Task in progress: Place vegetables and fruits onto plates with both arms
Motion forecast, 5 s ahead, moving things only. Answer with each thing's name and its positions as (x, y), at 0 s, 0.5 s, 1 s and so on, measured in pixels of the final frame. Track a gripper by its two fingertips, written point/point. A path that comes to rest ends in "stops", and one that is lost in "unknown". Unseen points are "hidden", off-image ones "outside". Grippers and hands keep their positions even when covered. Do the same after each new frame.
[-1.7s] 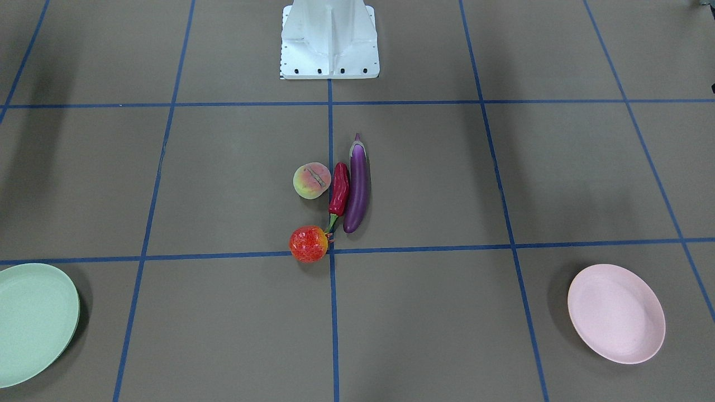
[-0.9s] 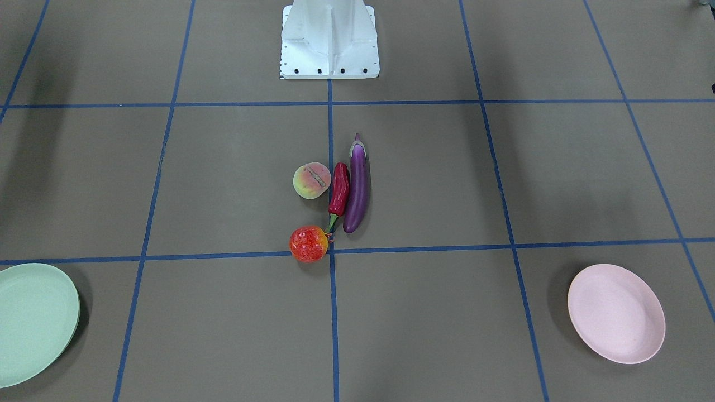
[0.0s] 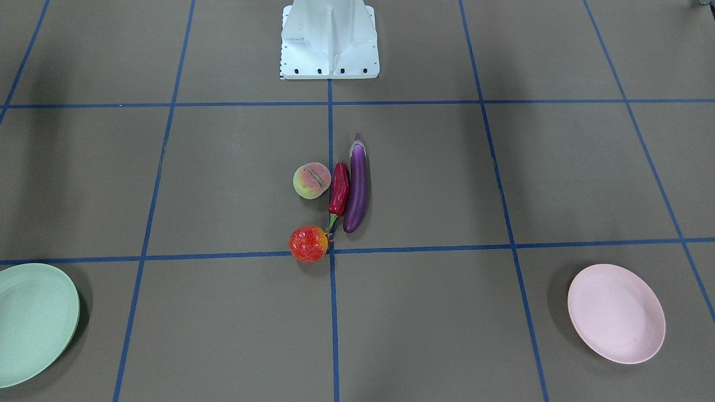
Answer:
peach: (312, 181) (312, 181) (312, 181) (312, 181) (312, 181) (311, 181) (310, 181) (309, 182) (308, 185) (308, 190) (276, 209)
robot's right gripper: outside outside (111, 143)/(66, 147) (218, 147)/(175, 147) (282, 162)/(240, 160) (315, 171)/(275, 168) (328, 175)/(288, 172) (328, 180)/(289, 176) (328, 180)/(291, 177) (326, 182)/(294, 179) (315, 193)/(282, 192)

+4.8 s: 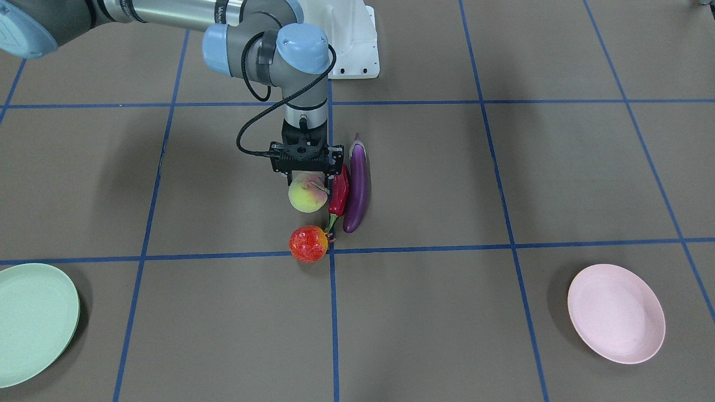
peach: (308, 193) (223, 236) (137, 278) (53, 319) (21, 318) (7, 303) (3, 300) (2, 303) (2, 307) stops
robot's right gripper: (323, 186)/(291, 185) (281, 213)/(244, 216) (172, 257)/(131, 268) (71, 298)/(31, 314) (19, 300)/outside (23, 292)/outside (119, 273)/(71, 283) (286, 233)/(240, 231) (332, 220)/(289, 215) (326, 233)/(283, 231) (329, 247)/(287, 246)

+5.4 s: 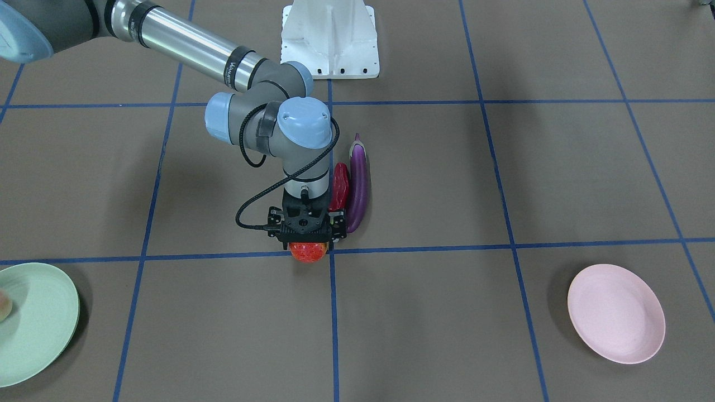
red pomegranate: (308, 243) (240, 269) (171, 296) (103, 321) (54, 331) (12, 342) (1, 357) stops
robot's left gripper: outside outside outside outside outside outside outside (684, 175)/(640, 163) (573, 189)/(533, 175) (469, 196)/(429, 187) (396, 200)/(357, 194)
robot's right gripper: (328, 248)/(287, 247) (324, 252)/(289, 252) (261, 284)/(220, 290) (126, 317)/(81, 331) (57, 321)/(13, 335) (68, 313)/(14, 327) (96, 291)/(44, 301) (88, 276)/(38, 285) (33, 235)/outside outside outside

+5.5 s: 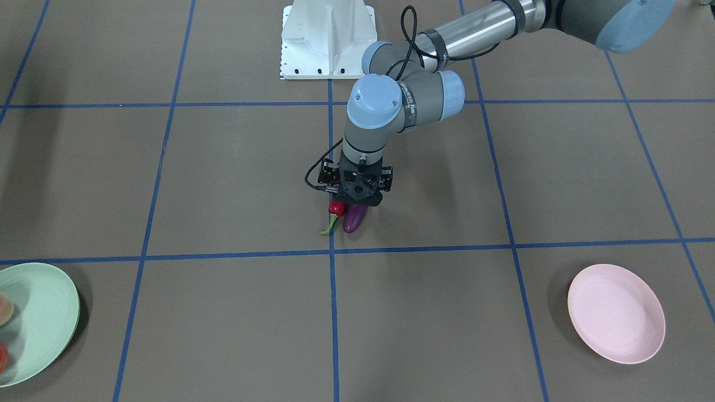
red chili pepper: (338, 194) (338, 194) (338, 194) (337, 195) (335, 195) (360, 211) (456, 248) (567, 289) (603, 306) (591, 307) (588, 308)
purple eggplant: (356, 186) (356, 186) (356, 187) (355, 188) (354, 189) (380, 207) (478, 243) (590, 283) (639, 303) (646, 308) (644, 308)
robot's left gripper: (369, 195)/(331, 190) (367, 194)/(330, 188) (369, 195)/(332, 190) (367, 195)/(333, 190) (360, 195)/(332, 191) (380, 207)/(349, 204) (457, 243)/(424, 236) (594, 297)/(558, 286) (659, 316)/(624, 304) (659, 315)/(614, 300) (649, 308)/(602, 291)

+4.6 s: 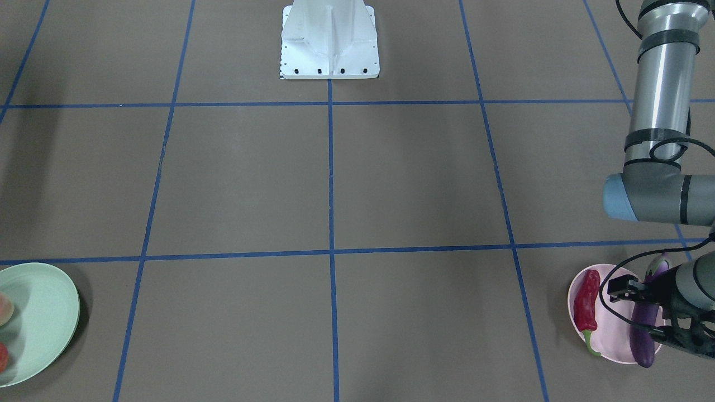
robot's left gripper: (660, 314)/(612, 298) (646, 301)/(599, 284) (697, 221)/(648, 207) outside outside outside outside outside stops

